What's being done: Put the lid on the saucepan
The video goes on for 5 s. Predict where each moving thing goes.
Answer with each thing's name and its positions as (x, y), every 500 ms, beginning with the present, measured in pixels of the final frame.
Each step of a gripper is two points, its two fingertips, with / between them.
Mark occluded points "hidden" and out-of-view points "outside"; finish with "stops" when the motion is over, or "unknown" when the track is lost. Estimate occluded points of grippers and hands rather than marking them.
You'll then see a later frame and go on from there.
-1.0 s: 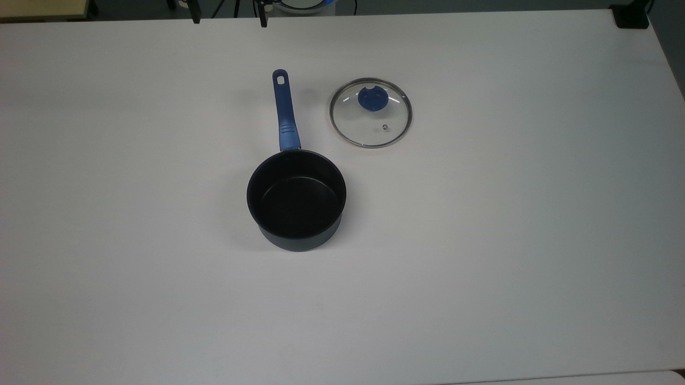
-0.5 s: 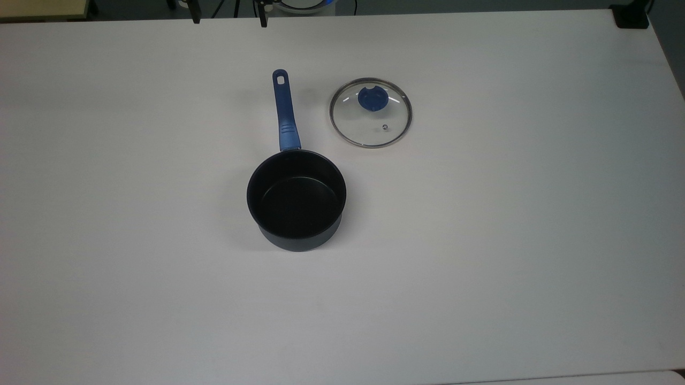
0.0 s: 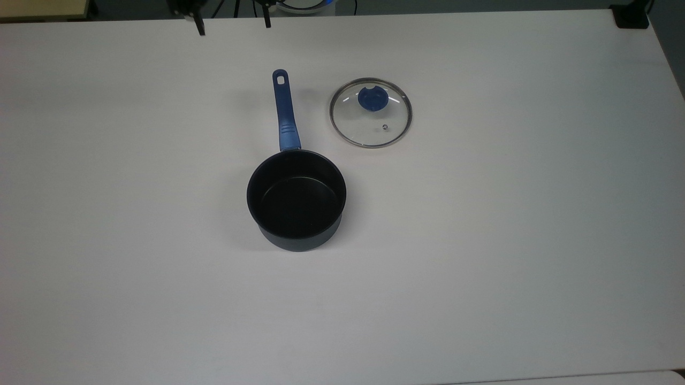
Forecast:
glass lid with blue knob: (370, 111) (370, 111) (370, 111) (370, 111) (371, 112) (376, 96) (306, 91) (284, 149) (294, 186) (300, 191) (301, 191)
robot gripper: (202, 34)/(269, 27) (296, 57)/(349, 47) (333, 83)/(381, 75) (347, 100)/(393, 95) (355, 106)/(392, 102) (360, 89)/(397, 85) (283, 82)/(327, 79) (260, 140)/(304, 137) (270, 177)/(316, 173) (272, 182)/(328, 177) (207, 79)/(272, 89)

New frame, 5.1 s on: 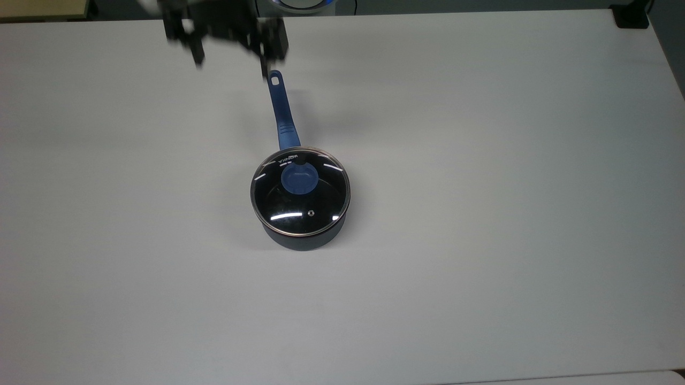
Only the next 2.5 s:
robot gripper: (199, 66)/(265, 78) (217, 3)/(283, 14) (207, 12)/(273, 16) stops

